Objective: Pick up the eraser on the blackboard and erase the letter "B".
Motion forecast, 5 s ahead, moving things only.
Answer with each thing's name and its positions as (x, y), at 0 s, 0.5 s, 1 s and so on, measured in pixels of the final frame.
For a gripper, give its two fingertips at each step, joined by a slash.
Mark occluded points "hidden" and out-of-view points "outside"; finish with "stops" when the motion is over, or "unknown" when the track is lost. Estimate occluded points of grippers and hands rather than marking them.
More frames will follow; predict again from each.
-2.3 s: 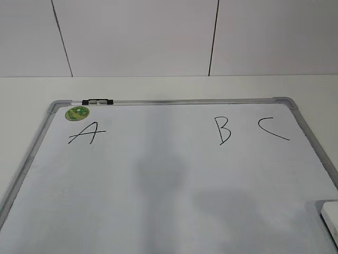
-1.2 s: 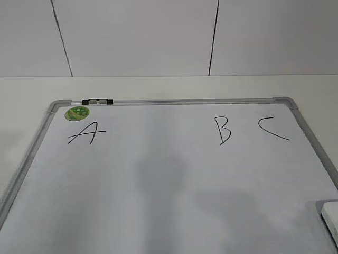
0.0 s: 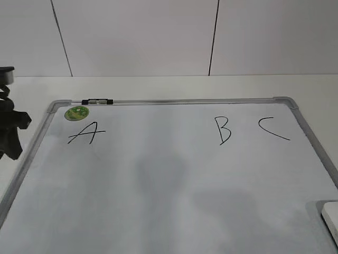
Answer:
robot's left gripper: (19, 144)/(35, 144) (30, 152)/(43, 152) (32, 156)/(42, 156) (37, 156)/(39, 156) stops

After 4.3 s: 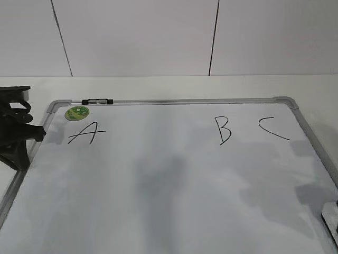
white rectangular eraser: (337, 232) (337, 232) (337, 232) (337, 232) (337, 228) (337, 204) (337, 180) (315, 134) (246, 125) (219, 131) (224, 130)
robot's right gripper: outside outside outside outside outside outside (335, 208)/outside (297, 128)/(330, 129) (219, 112)/(245, 110) (200, 130)/(223, 126) (202, 132)/(224, 127)

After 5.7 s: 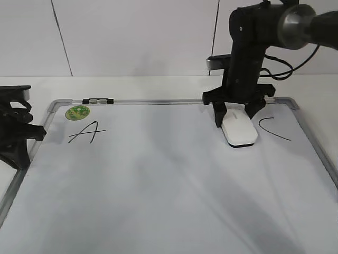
white rectangular eraser: (237, 125) (226, 127) (180, 142) (206, 133) (231, 123) (207, 131) (196, 134) (242, 122) (278, 122) (323, 136) (327, 146)
robot's right gripper: (222, 125)/(245, 121) (206, 130)/(229, 126) (159, 144)/(182, 137) (190, 129)/(213, 126) (221, 120)/(244, 118) (170, 137)/(193, 132) (182, 132)/(205, 127) (210, 117)/(233, 116) (235, 94)/(262, 91) (308, 136)/outside (313, 141)/outside

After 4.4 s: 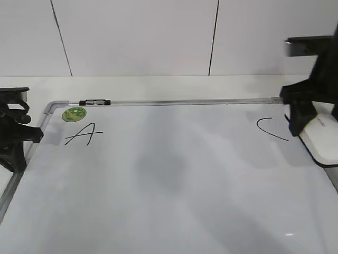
white rectangular eraser: (322, 134) (327, 145) (328, 151) (325, 152) (327, 155) (323, 156) (322, 157) (319, 162) (318, 165) stops
robot's right gripper: (297, 133)/(330, 130) (315, 139)/outside (305, 152)/(335, 154) (300, 146)/(328, 148) (303, 153)/(332, 154) (298, 153)/(326, 155) (299, 154)/(327, 155) (299, 157)/(327, 157) (298, 163)/(327, 164) (300, 165)/(331, 165) (301, 145)/(336, 147)

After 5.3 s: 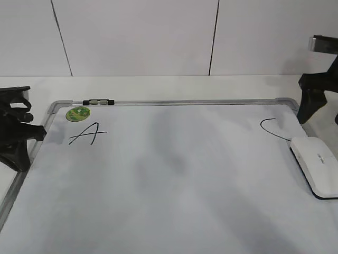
robot's left gripper: (40, 158)/(42, 158) (36, 158)/(47, 157) (22, 145)/(37, 146) outside/(9, 136) outside outside outside outside outside outside outside
robot's right gripper: (302, 122)/(337, 126) (319, 94)/outside outside outside outside outside outside outside outside outside outside

